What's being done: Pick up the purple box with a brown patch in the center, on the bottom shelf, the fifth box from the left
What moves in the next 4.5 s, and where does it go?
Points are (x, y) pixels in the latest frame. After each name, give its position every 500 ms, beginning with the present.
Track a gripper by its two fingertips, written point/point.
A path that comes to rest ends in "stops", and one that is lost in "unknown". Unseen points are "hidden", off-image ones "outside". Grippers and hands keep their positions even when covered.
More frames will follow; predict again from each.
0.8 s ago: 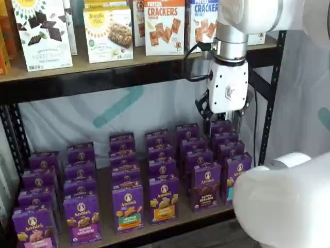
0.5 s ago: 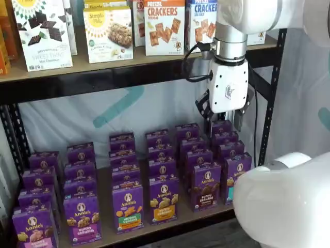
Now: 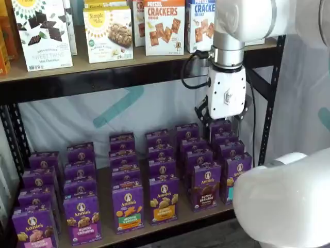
white gripper with black fingers: (209, 143)/(238, 137) (206, 153)/(233, 148) (203, 163)/(230, 157) (201, 171)/(226, 165) (199, 175)/(224, 170) (199, 176)/(223, 170) (199, 177)/(222, 172) (201, 179)/(222, 174) stops

